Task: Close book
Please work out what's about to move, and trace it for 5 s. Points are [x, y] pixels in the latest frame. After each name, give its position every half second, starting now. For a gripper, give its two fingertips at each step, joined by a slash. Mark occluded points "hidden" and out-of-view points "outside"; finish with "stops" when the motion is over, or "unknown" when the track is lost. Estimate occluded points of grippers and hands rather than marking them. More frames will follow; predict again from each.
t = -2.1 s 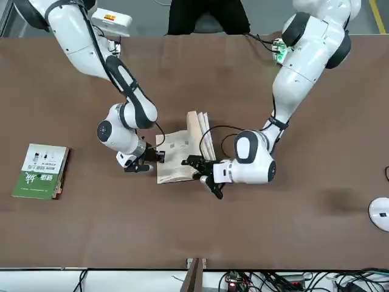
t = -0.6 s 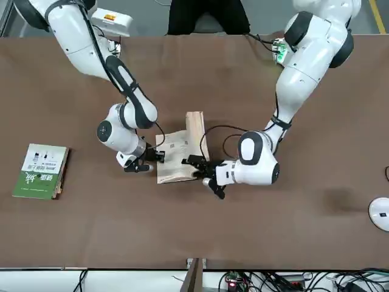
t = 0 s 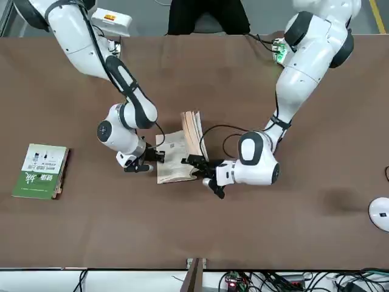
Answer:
white and blue book: [181, 151] [180, 151] [178, 152] [176, 154] stops
left gripper: [165, 153]/[164, 162] [165, 153]/[164, 162] [165, 153]/[164, 162] [164, 153]/[163, 163] [162, 154]/[162, 163] [160, 155]/[160, 164] [157, 157]/[157, 164] [154, 158]/[155, 165] [145, 158]/[149, 166] [136, 160]/[138, 169] [121, 165]/[122, 177]
right gripper: [181, 162]/[192, 175] [181, 161]/[192, 174] [180, 160]/[191, 173] [179, 159]/[191, 171] [178, 159]/[190, 169] [180, 158]/[191, 168] [183, 157]/[194, 168] [185, 156]/[197, 167] [191, 154]/[205, 165] [206, 155]/[216, 155] [226, 155]/[230, 145]

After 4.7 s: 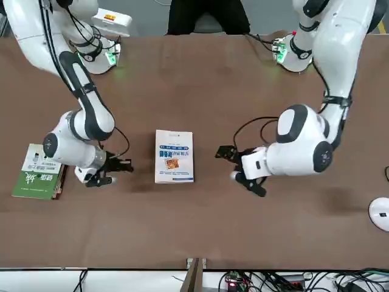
left gripper: [131, 161]/[133, 170] [115, 168]/[114, 181] [101, 172]/[101, 186] [95, 174]/[96, 187] [89, 176]/[90, 188] [81, 175]/[83, 186] [72, 168]/[74, 180] [63, 162]/[65, 173] [43, 128]/[46, 144] [22, 108]/[26, 125] [22, 109]/[26, 125]
right gripper: [215, 156]/[221, 148] [234, 153]/[237, 143] [255, 151]/[257, 139] [275, 148]/[275, 135] [294, 145]/[294, 132] [307, 139]/[306, 125] [309, 127]/[308, 113] [311, 116]/[311, 101] [330, 117]/[331, 102] [343, 119]/[343, 105] [348, 120]/[348, 106]

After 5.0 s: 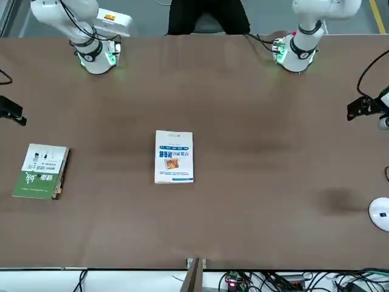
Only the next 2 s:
left gripper: [22, 109]/[26, 125] [26, 110]/[29, 126] [29, 110]/[31, 127] stops
right gripper: [348, 120]/[348, 106] [348, 123]/[347, 107] [347, 125]/[347, 109] [347, 127]/[347, 111] [345, 129]/[346, 113]

